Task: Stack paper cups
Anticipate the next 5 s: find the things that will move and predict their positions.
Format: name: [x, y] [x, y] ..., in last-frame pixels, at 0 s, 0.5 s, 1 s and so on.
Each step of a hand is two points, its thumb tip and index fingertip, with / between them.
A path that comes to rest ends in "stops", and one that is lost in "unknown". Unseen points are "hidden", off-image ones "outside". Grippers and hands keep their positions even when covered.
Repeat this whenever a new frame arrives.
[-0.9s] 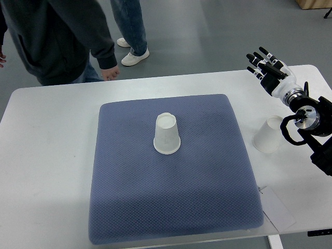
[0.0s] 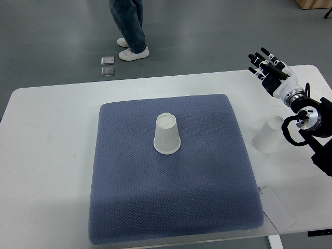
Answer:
white paper cup: [269, 135] [269, 135] [269, 135] [269, 135] [269, 135] [269, 135] [269, 135] [269, 134] [265, 117] [237, 79] [191, 91]
black and white robot hand: [251, 57]/[261, 48] [247, 52]/[255, 41] [256, 53]/[264, 41] [262, 64]/[265, 36] [273, 91]/[262, 56] [284, 128]/[256, 97] [281, 139]/[255, 112] [278, 139]/[258, 119] [272, 121]/[257, 106] [246, 84]/[230, 67] [202, 94]/[182, 79]

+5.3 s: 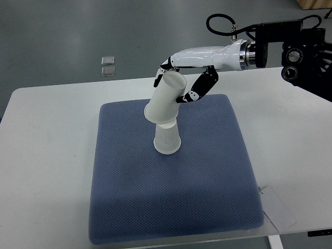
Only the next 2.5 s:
white paper cup: [165, 99] [165, 104] [164, 110] [167, 122] [167, 131] [167, 131]
black and white robot hand: [176, 101]/[155, 86] [175, 107]/[154, 93] [174, 112]/[153, 100] [185, 118]/[149, 94] [191, 101]/[162, 74] [211, 56]/[208, 18]

